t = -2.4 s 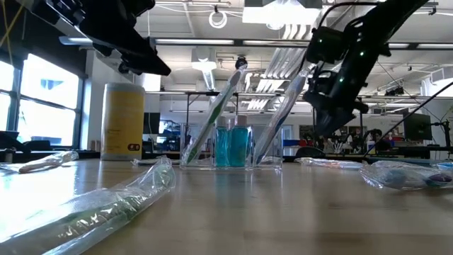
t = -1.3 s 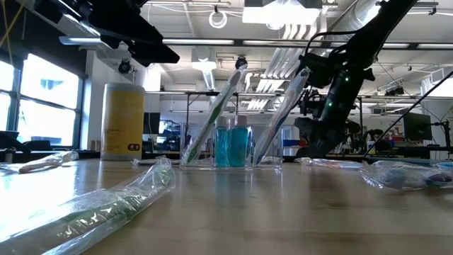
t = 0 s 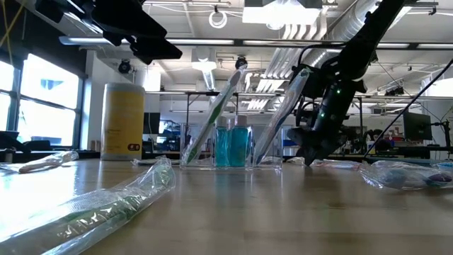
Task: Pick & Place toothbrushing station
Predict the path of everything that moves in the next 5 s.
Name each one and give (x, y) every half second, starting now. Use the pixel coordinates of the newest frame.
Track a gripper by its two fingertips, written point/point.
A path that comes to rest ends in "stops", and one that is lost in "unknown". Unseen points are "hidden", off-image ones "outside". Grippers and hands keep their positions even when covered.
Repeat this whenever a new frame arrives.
wrapped orange toothbrush: (328, 164) (333, 155) (339, 99) (327, 37) (303, 8) (280, 4) (280, 6) (266, 7) (253, 8) (239, 10) (195, 58)
robot's left gripper: (182, 53)/(166, 34) (186, 62)/(171, 45) (192, 61)/(185, 45) (208, 29)/(202, 6) outside outside outside outside outside outside (190, 41)/(190, 40)
robot's right gripper: (315, 174)/(322, 172) (319, 164)/(320, 164) (325, 93)/(325, 93) outside outside outside outside outside outside outside outside

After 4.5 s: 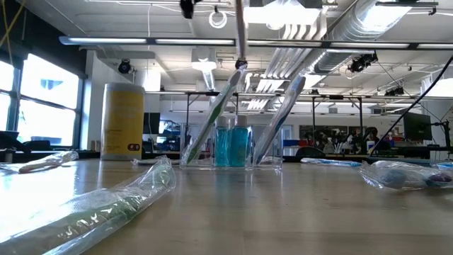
wrapped orange toothbrush: (239, 10) (195, 58) (195, 85) (194, 109) (194, 114) (197, 114) (202, 114) stops
wrapped blue toothbrush: (168, 161) (168, 161) (168, 161) (168, 161) (168, 161) (168, 161) (168, 161) (168, 161) (168, 161) (165, 160) (158, 158)
robot's left gripper: outside (190, 41)/(190, 40) (198, 82)/(198, 81) (195, 107)/(196, 107) (195, 108)/(196, 108) (203, 113)/(206, 109) (201, 104)/(204, 98) (167, 106)/(169, 103) (156, 130)/(157, 131) (160, 155)/(159, 156) (146, 177)/(145, 179)
robot's right gripper: outside outside outside outside outside outside outside outside/(294, 4) outside/(293, 2) outside/(294, 4) outside/(295, 13)

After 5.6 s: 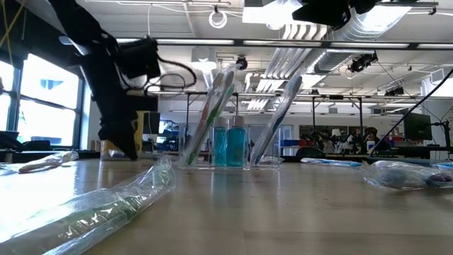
wrapped blue toothbrush: (150, 156) (165, 57) hidden hidden (239, 0) (239, 1) (250, 19) (268, 48) (282, 77) (276, 99) (275, 110)
robot's left gripper: (136, 157)/(136, 158) (148, 65)/(148, 66) outside outside (236, 3)/(236, 2) (236, 4)/(236, 4) (235, 11)/(235, 8) (231, 24)/(233, 16) (229, 31)/(231, 25) (227, 35)/(229, 30) (224, 43)/(226, 40)
robot's right gripper: outside/(292, 17) outside outside outside outside outside outside (300, 5)/(299, 6) (276, 60)/(276, 60) (268, 85)/(269, 85) (267, 101)/(268, 102)

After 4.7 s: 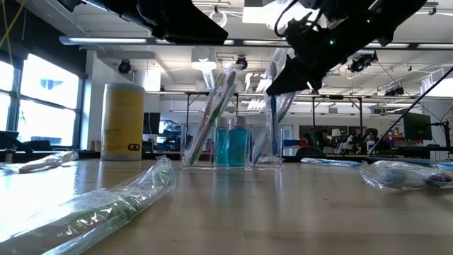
wrapped blue toothbrush: (274, 108) (276, 111) (279, 115) stops
robot's left gripper: (225, 40)/(228, 36) (217, 54)/(218, 52) (183, 64)/(181, 54) (142, 52)/(120, 33) (54, 64)/outside (14, 50)/outside (33, 78)/outside (6, 174)/outside (6, 185)/outside (37, 155)/outside (13, 179)/outside
robot's right gripper: (267, 94)/(268, 95) (267, 101)/(268, 102) (265, 79)/(270, 87) (263, 29)/(264, 40) outside/(271, 13) outside outside outside outside stops

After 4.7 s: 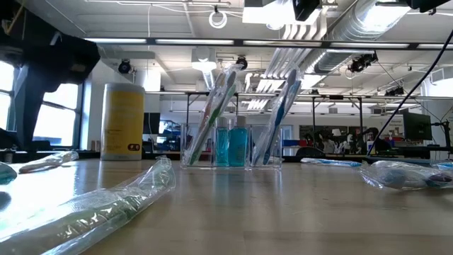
small blue mouthwash bottle: (4, 174) (1, 174) hidden (16, 174) (34, 164) (44, 143) (96, 121) (112, 119) (83, 175) (83, 175) (88, 174)
wrapped green toothbrush: (88, 215) (88, 215) (88, 215) (88, 215) (88, 215) (88, 215) (88, 215) (99, 214) (115, 212) stops
robot's left gripper: (27, 143)/outside (11, 181)/outside outside (1, 169)/outside (23, 150)/(16, 150) (31, 127)/(28, 127) (96, 100)/(95, 100) (124, 67)/(124, 67) (103, 71)/(102, 71) (108, 110)/(90, 112) (125, 151)/(84, 168)
robot's right gripper: outside outside outside outside outside outside (197, 43)/(204, 57) (193, 52)/(204, 77) (194, 59)/(204, 85) (194, 58)/(204, 85) (196, 63)/(205, 88)

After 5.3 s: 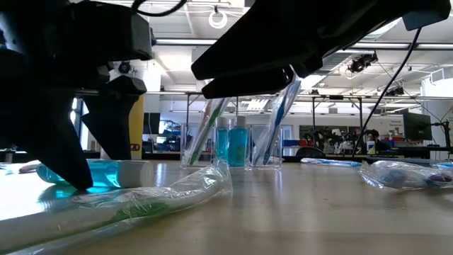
small blue mouthwash bottle: (95, 174) (105, 171) (118, 159) (122, 158) (124, 164) (128, 164) (129, 165) (128, 165) (127, 169) (130, 171) (143, 172)
robot's left gripper: (129, 172)/(93, 191) (112, 189)/(94, 198) (125, 151)/(121, 152) (126, 141)/(125, 141) (116, 169)/(115, 169) (116, 175)/(115, 176) (110, 178)/(108, 178) (104, 193)/(101, 194) (108, 211)/(97, 215) (112, 218)/(101, 223) (116, 226)/(104, 233)
robot's right gripper: (199, 69)/(207, 92) (202, 77)/(210, 98) (203, 86)/(214, 97) (203, 102)/(214, 110) (202, 99)/(213, 109) (203, 99)/(213, 110) (204, 101)/(214, 111) (204, 101)/(213, 111) (205, 100)/(213, 111) (206, 97)/(214, 109) (205, 95)/(213, 108)

